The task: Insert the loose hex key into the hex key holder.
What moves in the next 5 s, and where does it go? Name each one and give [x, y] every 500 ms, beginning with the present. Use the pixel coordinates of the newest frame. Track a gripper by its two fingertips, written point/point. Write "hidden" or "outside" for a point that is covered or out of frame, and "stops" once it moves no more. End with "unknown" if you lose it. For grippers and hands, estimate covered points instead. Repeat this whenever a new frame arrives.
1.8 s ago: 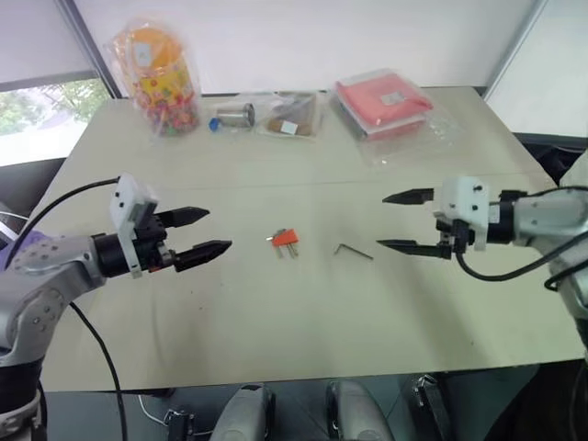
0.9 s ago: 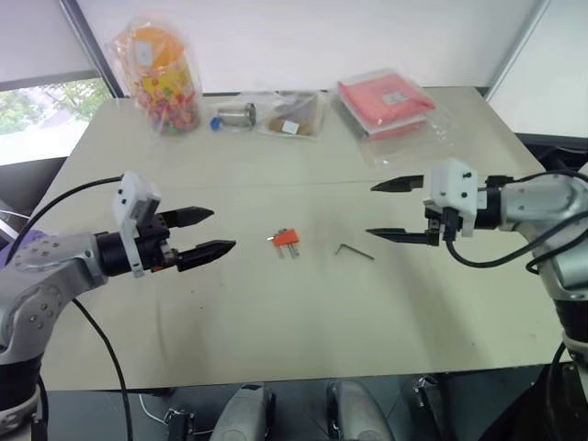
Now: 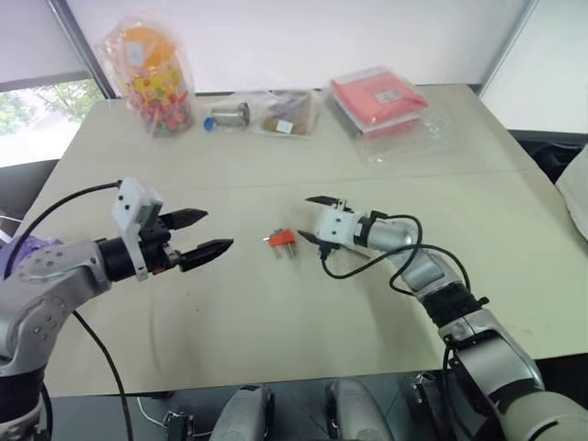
orange hex key holder: [281, 240] [279, 240] [276, 242] [275, 243] [275, 233] [272, 211] [269, 188] [268, 182] [268, 187] [269, 190] [263, 194]
left gripper: [209, 213]/[234, 241] [207, 217]/[234, 245] [206, 220]/[234, 247] [206, 218]/[235, 246] [213, 210]/[240, 238] [230, 194]/[256, 221] [248, 177]/[271, 205] [262, 169]/[283, 196] [275, 174]/[290, 192] [283, 186]/[290, 191] [277, 190]/[282, 195]
right gripper: [305, 199]/[297, 231] [296, 212]/[289, 244] [286, 220]/[281, 252] [285, 223]/[281, 253] [287, 219]/[284, 240] [285, 205]/[283, 209] [283, 191]/[282, 177] [282, 190]/[281, 169] [282, 194]/[281, 174] [290, 199]/[289, 183] [319, 216]/[312, 228]

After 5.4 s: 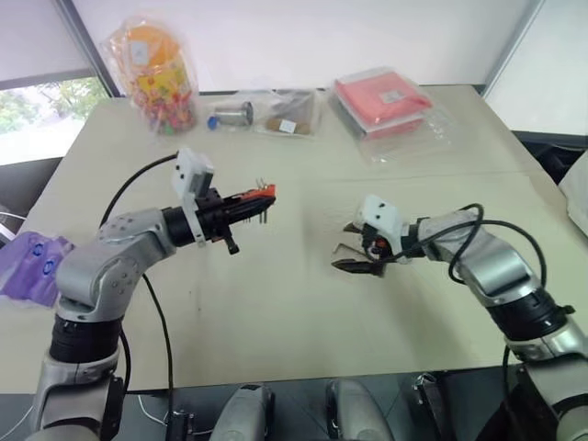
orange hex key holder: [258, 197] [258, 197] [258, 197] [266, 183] [273, 170] [273, 163] stops
metal hex key: [351, 250] [350, 250] [347, 249] [325, 151] [299, 99] [281, 112] [279, 114] stops
left gripper: [271, 193]/[277, 198] [271, 193]/[277, 198] [271, 193]/[277, 198] [279, 180]/[285, 184] [286, 166]/[291, 171] [285, 159]/[292, 164] stops
right gripper: [343, 230]/[331, 264] [342, 235]/[332, 255] [337, 240]/[333, 244] [323, 134]/[318, 137] [301, 75]/[296, 79] [281, 88]/[276, 92] [279, 89]/[274, 94] stops

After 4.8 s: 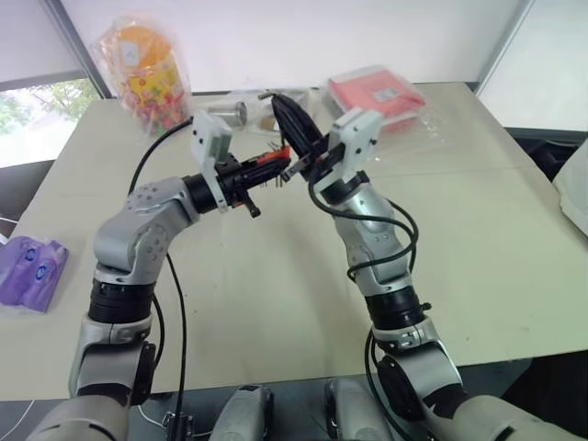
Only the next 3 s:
orange hex key holder: [274, 160] [274, 160] [273, 153] [277, 159] [297, 188] [321, 244] [322, 245]
metal hex key: [277, 118] [280, 117] [280, 117] [288, 147] [311, 192] [332, 248] [332, 249]
left gripper: [286, 156]/[291, 161] [286, 155]/[291, 160] [285, 148]/[290, 152] [289, 154]/[294, 158] [308, 184]/[313, 187] [330, 240]/[335, 243] [292, 221]/[308, 233]
right gripper: [277, 93]/[272, 97] [281, 92]/[276, 96] [281, 91]/[276, 96] [308, 108]/[281, 124] [396, 181]/[364, 203] [407, 177]/[373, 202] [399, 175]/[365, 201]

